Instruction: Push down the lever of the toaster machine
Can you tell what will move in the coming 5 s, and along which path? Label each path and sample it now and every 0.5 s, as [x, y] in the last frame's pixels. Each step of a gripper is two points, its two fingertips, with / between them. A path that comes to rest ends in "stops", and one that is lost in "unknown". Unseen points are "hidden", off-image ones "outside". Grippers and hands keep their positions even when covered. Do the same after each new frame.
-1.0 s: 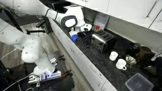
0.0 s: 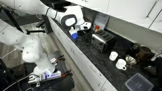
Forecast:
black toaster lever: [93, 39] [93, 39] [93, 39] [93, 39] [93, 39] [93, 39] [93, 39] [93, 40] [93, 42] stops
gripper: [88, 45]/[84, 41] [89, 39]/[85, 36] [92, 39]/[87, 35] [94, 39]/[90, 35] [94, 39]/[91, 37] [93, 38]/[92, 38] [93, 38]/[93, 38] [93, 40]/[93, 40] [93, 41]/[93, 41] stops

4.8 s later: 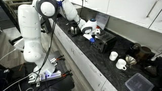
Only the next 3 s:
black toaster lever: [92, 43] [92, 43] [93, 40] [93, 39] stops
gripper: [93, 42]/[92, 42] [93, 42]/[93, 42] [93, 40]/[93, 40] [93, 36]/[93, 36] [90, 36]/[88, 35] [90, 36]/[85, 34] [88, 38]/[83, 35]

